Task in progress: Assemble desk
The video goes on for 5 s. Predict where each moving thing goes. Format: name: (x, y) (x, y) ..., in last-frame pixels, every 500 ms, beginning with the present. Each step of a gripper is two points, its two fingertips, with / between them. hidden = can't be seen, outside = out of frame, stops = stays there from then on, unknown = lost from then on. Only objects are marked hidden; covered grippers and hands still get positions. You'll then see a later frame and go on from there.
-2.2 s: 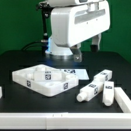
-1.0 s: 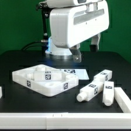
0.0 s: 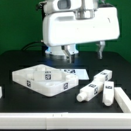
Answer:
white desk leg: (90, 91) (90, 91) (90, 91) (90, 91) (90, 91) (89, 90) (85, 90) (83, 84) (84, 77) (87, 70) (87, 67)
gripper: (73, 62)/(94, 58) (71, 65)/(94, 62) (80, 71)/(104, 70) (80, 75)/(103, 73) (76, 84)/(97, 84) (72, 90)/(92, 91) (74, 91)/(91, 93) (76, 88)/(85, 89) (84, 72)/(93, 72) (84, 71)/(93, 70) (84, 68)/(92, 68)

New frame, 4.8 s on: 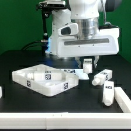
white desk leg: (88, 66) (87, 70) (87, 73) (87, 74) stops
white desk leg: (108, 93) (108, 93) (108, 93) (108, 93) (108, 93) (108, 93) (108, 93) (108, 93) (106, 90) (101, 83) (91, 77)
gripper: (84, 68)/(92, 67) (82, 70)/(90, 69) (84, 76)/(92, 75) (78, 68)/(95, 67) (100, 70)/(120, 69) (102, 78)/(122, 77) (105, 81)/(126, 80) (100, 89)/(120, 88) (103, 89)/(112, 89) (91, 76)/(101, 75) (83, 73)/(92, 72)

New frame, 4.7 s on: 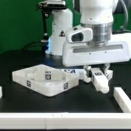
white desk leg: (99, 80) (86, 74) (72, 69) (49, 68) (32, 67) (28, 67) (11, 70) (7, 72) (6, 75) (7, 77) (7, 77)
gripper: (92, 77)/(101, 76) (66, 66)/(75, 65) (65, 66)/(74, 65) (46, 65)/(55, 64) (30, 65)/(38, 63) (26, 65)/(34, 64) (9, 70)/(16, 69) (4, 70)/(12, 69) (1, 75)/(9, 73) (2, 76)/(12, 73) outside/(17, 68)

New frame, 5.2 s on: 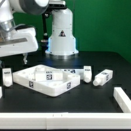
gripper: (3, 68)/(21, 64) (7, 68)/(25, 65) (11, 65)/(28, 65) (14, 65)/(28, 67) (17, 66)/(29, 70) (22, 66)/(33, 69) (25, 66)/(35, 69) (23, 66)/(33, 69) (22, 66)/(33, 68) (15, 67)/(28, 69) (21, 72)/(32, 74)

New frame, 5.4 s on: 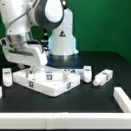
white square tabletop: (47, 80) (51, 80) (54, 80) (57, 80) (69, 88) (79, 95) (83, 97) (85, 100) (86, 103) stops
white desk leg: (46, 76) (48, 76) (49, 76) (48, 75) (58, 83) (66, 89) (68, 94) (69, 97) (69, 100) stops
gripper: (24, 73)/(32, 75) (30, 74)/(31, 74) (30, 75)/(30, 75) (32, 77)/(33, 77) (46, 88)/(48, 88) (46, 90)/(47, 90) (45, 97)/(47, 97) (45, 99)/(47, 99) (45, 104)/(47, 104) (45, 104)/(47, 104) (37, 94)/(55, 94)

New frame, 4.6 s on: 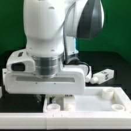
white desk leg: (69, 100) (69, 100) (69, 100) (70, 100) (71, 94) (71, 86) (62, 79) (49, 71) (41, 72) (37, 77) (36, 79)
gripper: (44, 104)/(48, 105) (37, 90)/(59, 90) (54, 95)/(79, 93) (57, 103)/(81, 102) (64, 103)/(74, 102) (64, 83)/(74, 83) (61, 83)/(70, 83) (45, 73)/(54, 73) (41, 74)/(50, 74) (33, 79)/(41, 78) (32, 76)/(47, 75)

